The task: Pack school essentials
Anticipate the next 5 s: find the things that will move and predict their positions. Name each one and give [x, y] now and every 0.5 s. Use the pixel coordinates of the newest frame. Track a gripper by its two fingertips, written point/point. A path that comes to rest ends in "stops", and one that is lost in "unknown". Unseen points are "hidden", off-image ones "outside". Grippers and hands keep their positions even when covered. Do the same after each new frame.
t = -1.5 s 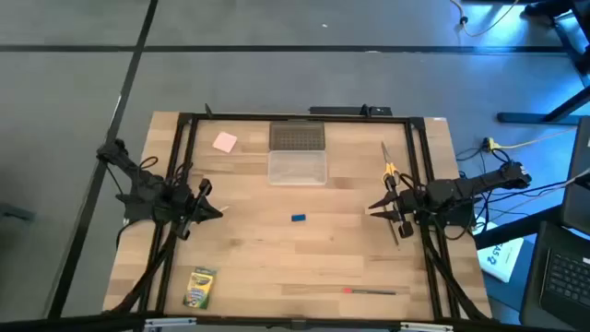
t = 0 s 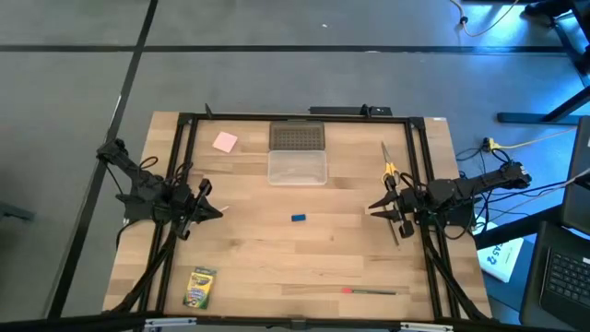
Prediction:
robot's left gripper: [222, 216]/[222, 216] [222, 216]/[222, 216] [222, 216]/[222, 216] [222, 216]/[222, 216] [222, 216]/[222, 216] [216, 204]/[216, 204] [227, 202]/[227, 202] [259, 206]/[259, 206] [264, 212]/[264, 212] stops
robot's right gripper: [370, 214]/[369, 208] [371, 209]/[369, 204] [376, 183]/[376, 183] [376, 175]/[376, 175] [379, 177]/[379, 177] [383, 181]/[383, 181] [383, 180]/[383, 180] [384, 188]/[384, 188] [389, 186]/[389, 186] [387, 184]/[390, 181] [384, 176]/[393, 173]

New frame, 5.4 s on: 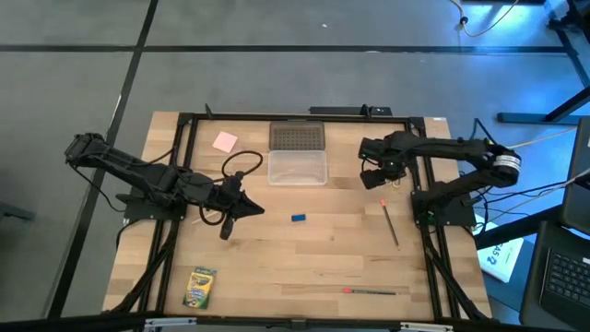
yellow-handled scissors: [389, 168] [389, 168] [389, 168] [389, 168] [388, 168] [388, 168] hidden hidden [328, 154] [309, 162] [301, 164]
robot's right gripper: [382, 183]/[391, 180] [378, 180]/[387, 177] [378, 180]/[387, 177] [380, 183]/[389, 181] [382, 183]/[386, 181] [382, 183]/[383, 182] [374, 180]/[375, 179] [360, 179]/[361, 177] [330, 174]/[330, 172] [313, 179]/[313, 178] [314, 181]/[314, 180]

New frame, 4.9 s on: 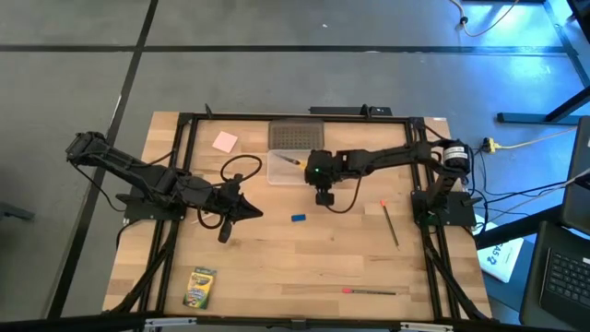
yellow-handled scissors: [301, 165] [301, 160] [305, 158] [305, 154] [303, 159] [301, 166] stops
robot's left gripper: [262, 214]/[262, 214] [262, 214]/[262, 214] [262, 214]/[262, 214] [262, 214]/[262, 214] [262, 214]/[262, 214] [262, 215]/[262, 215] [250, 229]/[250, 229] [247, 231]/[247, 231] [249, 225]/[249, 225] [239, 217]/[239, 217] [222, 231]/[222, 231]
robot's right gripper: [313, 182]/[313, 180] [313, 178]/[313, 176] [316, 175]/[316, 173] [317, 171]/[317, 170] [317, 173]/[317, 169] [318, 172]/[318, 167] [325, 184]/[324, 178] [331, 210]/[329, 205] stops

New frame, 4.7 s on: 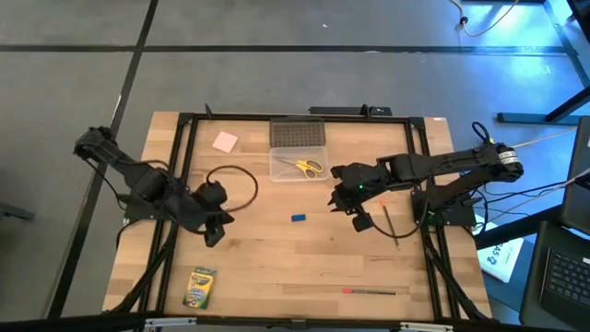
robot's left gripper: [233, 221]/[233, 221] [211, 242]/[211, 242] [208, 264]/[208, 264] [202, 269]/[202, 269] [199, 271]/[199, 271] [193, 273]/[202, 276] [186, 281]/[209, 287] [183, 287]/[209, 294] [183, 288]/[209, 294] [186, 286]/[211, 292] [187, 283]/[211, 289]

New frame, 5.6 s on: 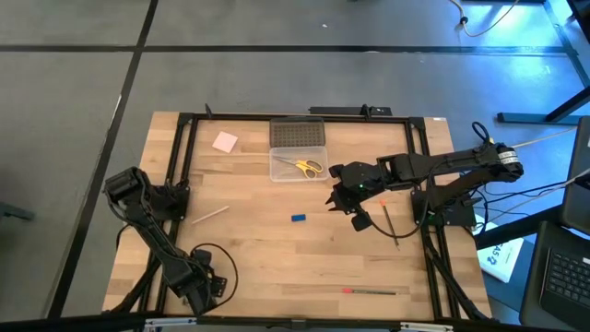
yellow crayon box: [199, 288] [200, 287] hidden hidden hidden [257, 198] [269, 173] [281, 160] [285, 159] stops
robot's left gripper: [188, 281]/[211, 287] [190, 282]/[208, 287] [197, 271]/[213, 278] [214, 255]/[230, 264] [236, 225]/[251, 235] [251, 193]/[264, 205] [269, 162]/[281, 174] [280, 151]/[292, 161] [285, 145]/[291, 160] [291, 151]/[292, 167] [290, 155]/[290, 170]
robot's right gripper: [329, 210]/[327, 204] [329, 210]/[327, 204] [329, 210]/[327, 204] [329, 210]/[327, 204] [329, 210]/[327, 204] [329, 210]/[327, 204] [329, 210]/[326, 204] [324, 175]/[324, 169] stops

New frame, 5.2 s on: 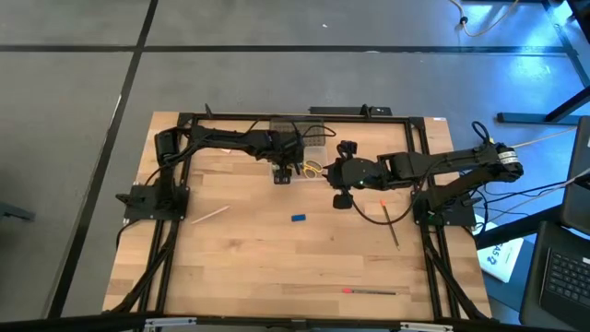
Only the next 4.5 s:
robot's left gripper: [290, 155]/[290, 170] [289, 153]/[290, 169] [289, 151]/[290, 171] [281, 154]/[285, 176] [241, 184]/[252, 205] [224, 197]/[237, 217] [216, 202]/[227, 223] [218, 202]/[230, 220] stops
robot's right gripper: [323, 174]/[324, 168] [323, 174]/[324, 168] [323, 174]/[324, 168] [323, 174]/[323, 168] [322, 174]/[323, 168] [322, 174]/[323, 168] [322, 174]/[323, 168] [320, 190]/[320, 184] [321, 204]/[319, 198] [321, 204]/[319, 198]

